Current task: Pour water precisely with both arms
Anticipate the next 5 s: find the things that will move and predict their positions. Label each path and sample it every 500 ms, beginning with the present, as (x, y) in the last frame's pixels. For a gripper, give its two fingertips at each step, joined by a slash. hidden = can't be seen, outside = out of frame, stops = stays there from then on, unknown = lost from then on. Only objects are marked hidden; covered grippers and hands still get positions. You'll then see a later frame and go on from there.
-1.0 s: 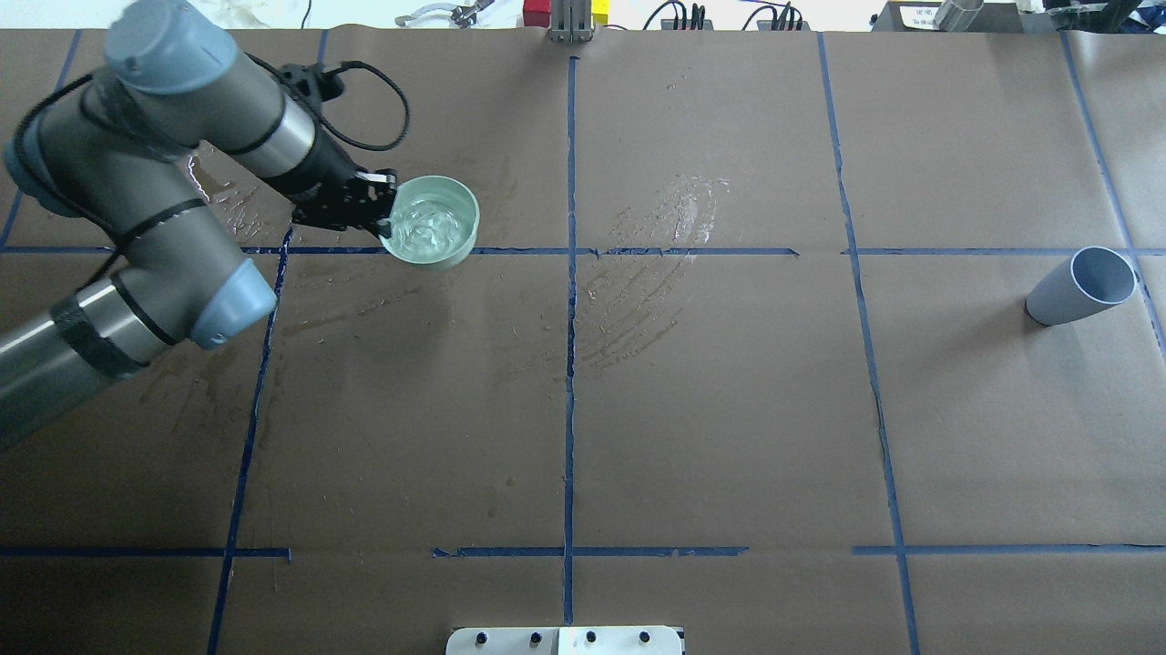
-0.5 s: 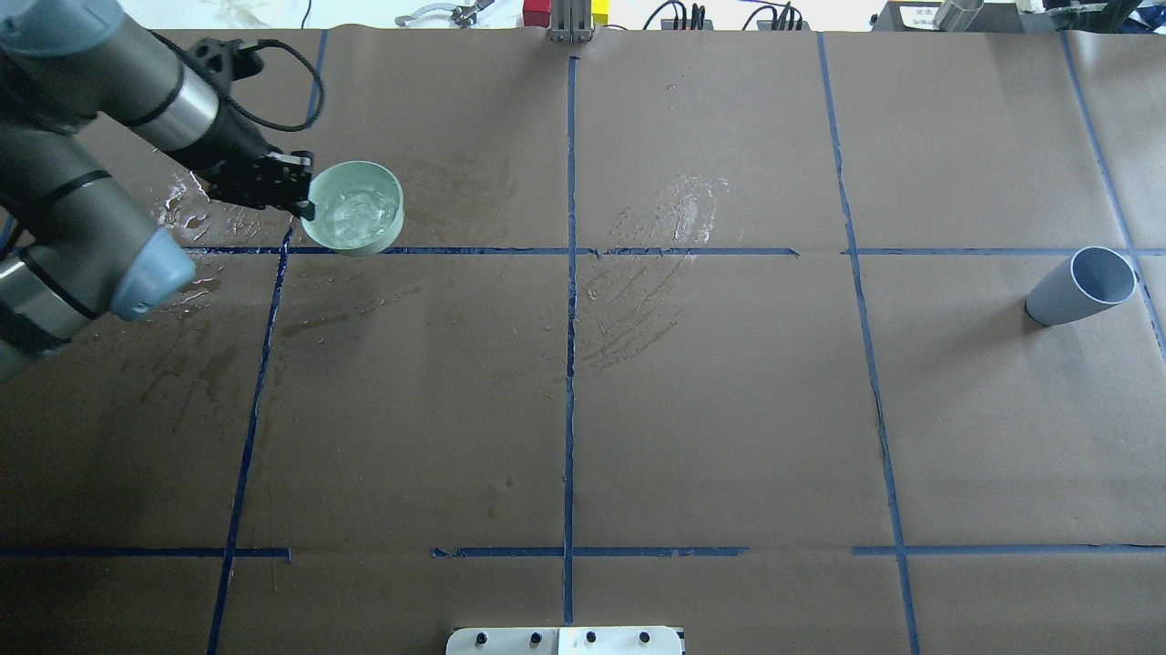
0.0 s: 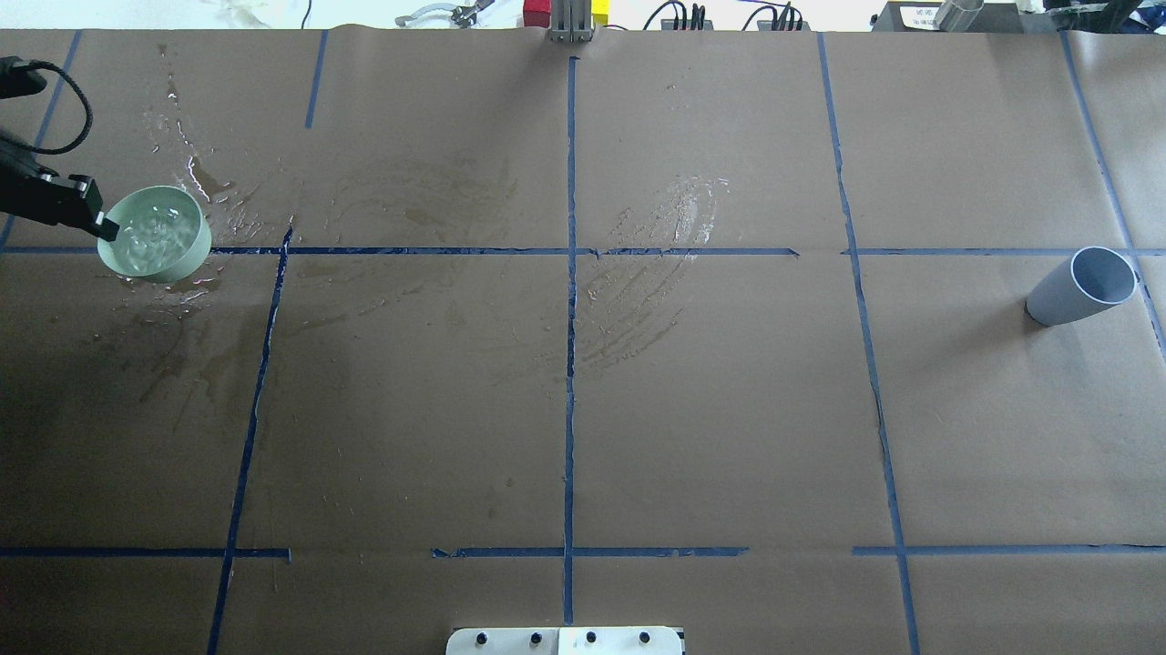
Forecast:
pale green bowl with water: (155, 235) (125, 262) (95, 289) (87, 297) (107, 307) (118, 311) (127, 311) stops
robot's left gripper: (101, 241)/(102, 241) (45, 288)/(46, 288) (39, 299)/(40, 299) (45, 300)/(46, 300) (62, 310)/(63, 310) (75, 313)/(76, 313) (80, 305)/(93, 305) (53, 289)/(106, 290) outside/(28, 265) outside outside

